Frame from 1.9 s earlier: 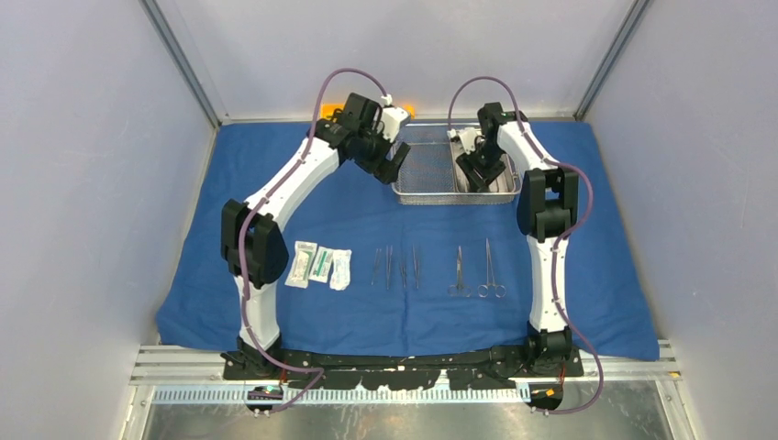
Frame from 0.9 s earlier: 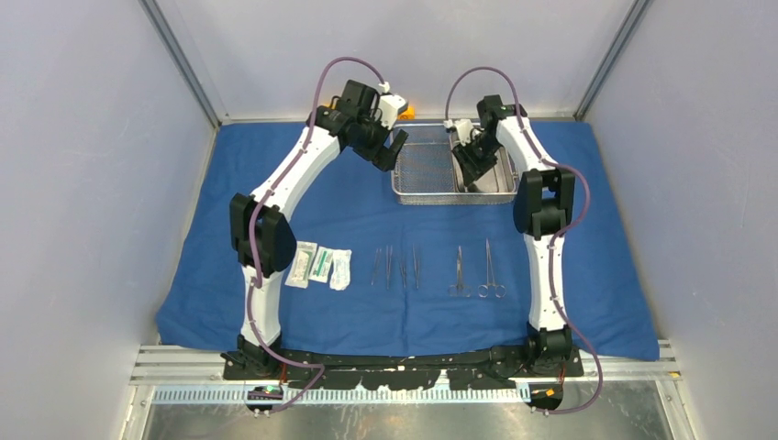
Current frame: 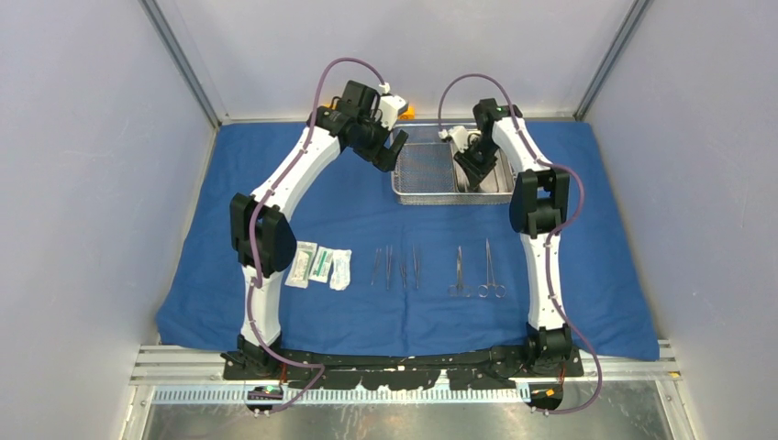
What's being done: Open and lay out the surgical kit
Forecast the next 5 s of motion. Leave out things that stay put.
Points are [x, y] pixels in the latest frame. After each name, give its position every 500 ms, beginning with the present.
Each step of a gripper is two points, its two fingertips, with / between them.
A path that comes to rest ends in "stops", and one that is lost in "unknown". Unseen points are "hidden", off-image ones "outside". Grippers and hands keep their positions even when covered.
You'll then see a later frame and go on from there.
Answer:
small steel tray: [483, 162] [483, 162] [483, 162] [481, 162] [477, 162] [466, 158] stops
slim metal scalpel handle: [496, 171] [496, 171] [494, 171] [492, 170] [488, 169] [477, 168] stops
robot's right gripper: [472, 188]/[475, 184] [468, 170]/[473, 166] [454, 162]/[463, 162] [448, 157]/[458, 157] [443, 160]/[446, 160] [434, 154]/[436, 155] [439, 146]/[442, 147] [442, 143]/[444, 144] [440, 138]/[442, 139] [440, 136]/[442, 138] [440, 147]/[448, 149]

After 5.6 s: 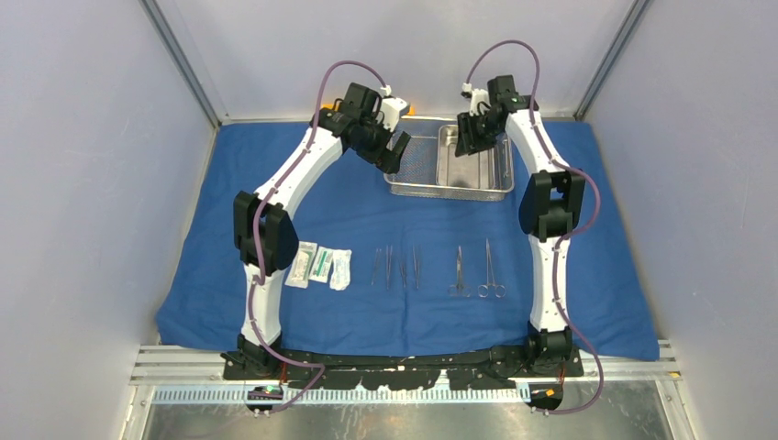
robot's right gripper: [455, 155]/[466, 153] [457, 173]/[465, 165] [449, 188]/[456, 178] [450, 191]/[454, 180] [449, 172]/[454, 164] [465, 155]/[470, 152] [468, 157]/[471, 155] [475, 178]/[475, 178] [475, 188]/[475, 188] [476, 193]/[476, 193] [476, 194]/[476, 194]

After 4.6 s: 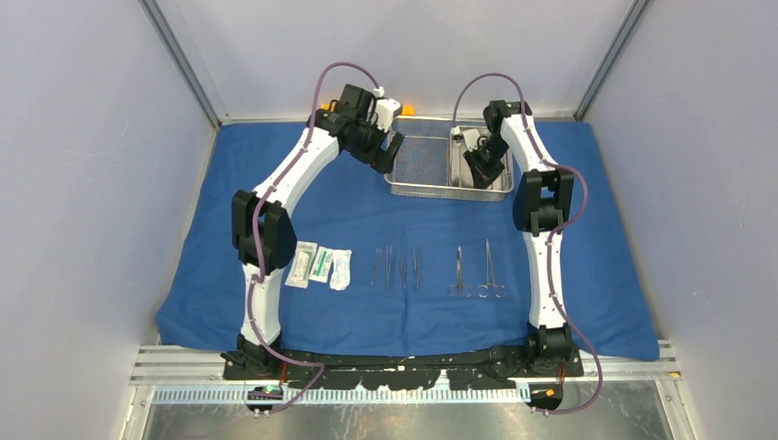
robot's left gripper: [367, 155]/[391, 170] [367, 155]/[391, 170] [367, 154]/[391, 169] [367, 154]/[391, 169] [367, 154]/[391, 169] [367, 155]/[391, 170] [367, 156]/[391, 170] [367, 156]/[391, 171] [367, 156]/[391, 171] [371, 154]/[396, 168] [404, 140]/[425, 146]
robot's right gripper: [476, 193]/[476, 193] [476, 197]/[476, 197] [476, 193]/[476, 193] [471, 165]/[471, 165] [470, 156]/[471, 156] [471, 139]/[477, 138] [469, 147]/[475, 146] [466, 146]/[469, 145] [468, 144]/[468, 144] [469, 141]/[469, 141] [471, 131]/[471, 131]

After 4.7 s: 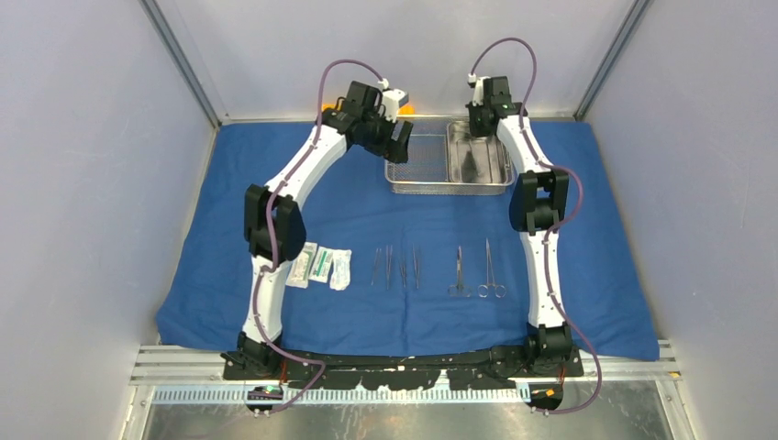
robot's left gripper: [383, 148]/[406, 159] [419, 144]/[439, 147] [435, 140]/[454, 142] [436, 140]/[454, 142] [432, 148]/[451, 152] [431, 150]/[449, 155] [431, 148]/[449, 153] [432, 148]/[449, 153] [446, 136]/[461, 138] [454, 147]/[467, 148] [453, 151]/[465, 151]
robot's right gripper: [470, 134]/[470, 134] [470, 132]/[472, 132] [466, 143]/[471, 142] [468, 142]/[468, 142] [470, 135]/[470, 135] [470, 132]/[471, 132] [469, 133]/[472, 132] [471, 133]/[471, 133] [473, 132]/[473, 132] [478, 118]/[478, 118] [484, 114]/[484, 114]

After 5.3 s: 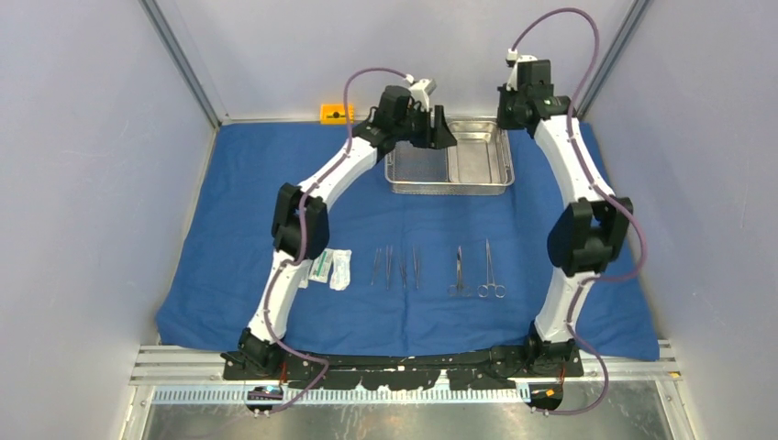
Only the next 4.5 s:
slim metal scalpel handle: [490, 162] [507, 221] [519, 258] [524, 258] [528, 259] [527, 260] stops
robot's left gripper: [443, 140]/[457, 142] [413, 141]/[432, 149] [403, 159]/[422, 167] [403, 161]/[422, 169] [401, 160]/[420, 168] [401, 163]/[421, 172] [399, 164]/[419, 173] [398, 161]/[418, 170] [396, 162]/[417, 172] [347, 157]/[377, 167]
robot's right gripper: [499, 122]/[499, 122] [513, 203]/[513, 203] [512, 235]/[512, 235] [517, 236]/[517, 236] [525, 238]/[525, 238] [523, 241]/[523, 241] [521, 242]/[521, 242] [521, 243]/[522, 243] [520, 242]/[524, 242] [516, 186]/[547, 188]

